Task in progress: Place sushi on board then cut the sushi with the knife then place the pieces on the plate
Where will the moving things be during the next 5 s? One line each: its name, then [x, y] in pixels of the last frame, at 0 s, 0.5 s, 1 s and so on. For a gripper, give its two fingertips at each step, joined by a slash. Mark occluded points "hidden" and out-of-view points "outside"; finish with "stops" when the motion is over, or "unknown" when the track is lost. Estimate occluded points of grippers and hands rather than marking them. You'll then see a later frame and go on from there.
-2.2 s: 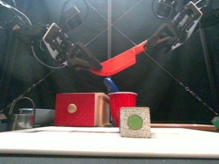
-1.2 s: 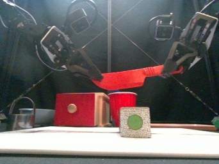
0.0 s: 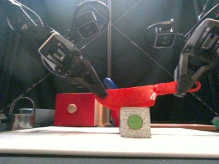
red plastic knife: [143, 95] [144, 96] [145, 97] [144, 98] [143, 99] [144, 104] [145, 117] [138, 111] [137, 96] [143, 92] [146, 94]
left gripper: [106, 97]/[103, 94] [106, 96]/[104, 94] [106, 96]/[104, 94] [106, 98]/[103, 96] [105, 99]/[103, 97] [105, 104]/[103, 102] [106, 115]/[104, 113] [103, 111]/[101, 109] [101, 97]/[99, 95] [101, 90]/[99, 88] [102, 92]/[100, 90]
right gripper: [181, 94]/[177, 95] [182, 97]/[179, 98] [184, 100]/[180, 101] [183, 100]/[179, 101] [182, 101]/[178, 102] [183, 108]/[179, 108] [185, 123]/[181, 122] [173, 115]/[170, 115] [172, 98]/[169, 99] [186, 97]/[181, 98] [189, 100]/[184, 101]

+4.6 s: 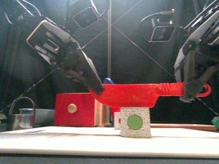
red plastic knife: [145, 93] [146, 94] [145, 95] [146, 109] [141, 111] [137, 105] [142, 84] [144, 88] [147, 91] [148, 103] [148, 118]
left gripper: [102, 92]/[99, 90] [103, 92]/[100, 90] [103, 93]/[101, 91] [102, 108]/[100, 106] [100, 110]/[98, 108] [98, 103]/[96, 101] [100, 84]/[97, 82] [100, 87]/[97, 85] [100, 89]/[97, 87] [99, 100]/[97, 98] [98, 115]/[95, 113]
right gripper: [189, 99]/[183, 100] [190, 100]/[184, 101] [188, 101]/[183, 102] [190, 114]/[185, 113] [182, 117]/[178, 116] [177, 111]/[172, 111] [188, 87]/[182, 88] [191, 92]/[185, 93] [195, 97]/[189, 97] [196, 110]/[190, 110] [196, 128]/[190, 126]

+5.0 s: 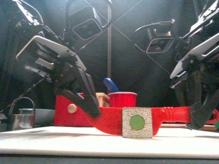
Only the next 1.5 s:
red plastic knife: [147, 119] [149, 98] [150, 77] [151, 60]
left gripper: [98, 116]/[95, 114] [102, 94]/[99, 92] [106, 72]/[104, 70] [110, 54]/[107, 52]
right gripper: [196, 128]/[190, 127] [194, 107]/[188, 106] [192, 85]/[186, 85] [190, 68]/[184, 69]

